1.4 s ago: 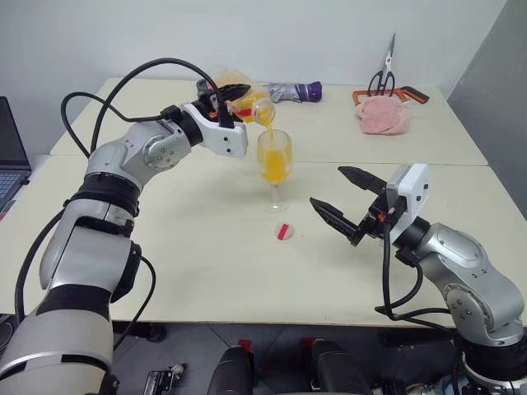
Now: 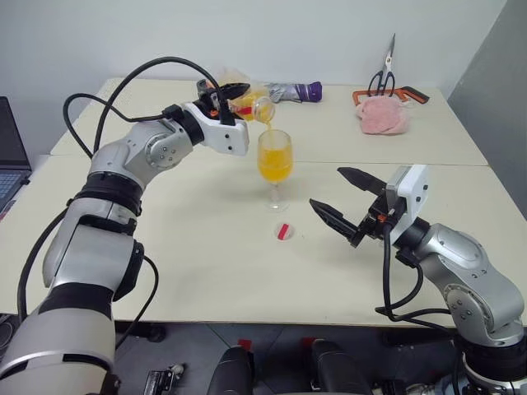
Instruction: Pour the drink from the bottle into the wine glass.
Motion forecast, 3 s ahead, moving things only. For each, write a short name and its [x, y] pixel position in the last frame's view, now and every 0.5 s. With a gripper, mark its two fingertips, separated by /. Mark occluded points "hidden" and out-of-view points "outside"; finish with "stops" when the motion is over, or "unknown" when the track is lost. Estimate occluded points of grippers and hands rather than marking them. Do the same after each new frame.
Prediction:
clear bottle of orange drink: [240, 93] [242, 101] [202, 114] [165, 167] [169, 171] stops
left gripper: [250, 85]/[240, 112] [245, 84]/[244, 110] [186, 103]/[213, 109] [142, 153]/[170, 156] [148, 159]/[175, 162] [149, 160]/[187, 167] [144, 166]/[182, 173]
right gripper: [310, 199]/[337, 169] [306, 196]/[335, 165] [297, 212]/[321, 175] [281, 224]/[300, 188] [275, 222]/[294, 186] [273, 220]/[293, 186] [287, 224]/[309, 193]

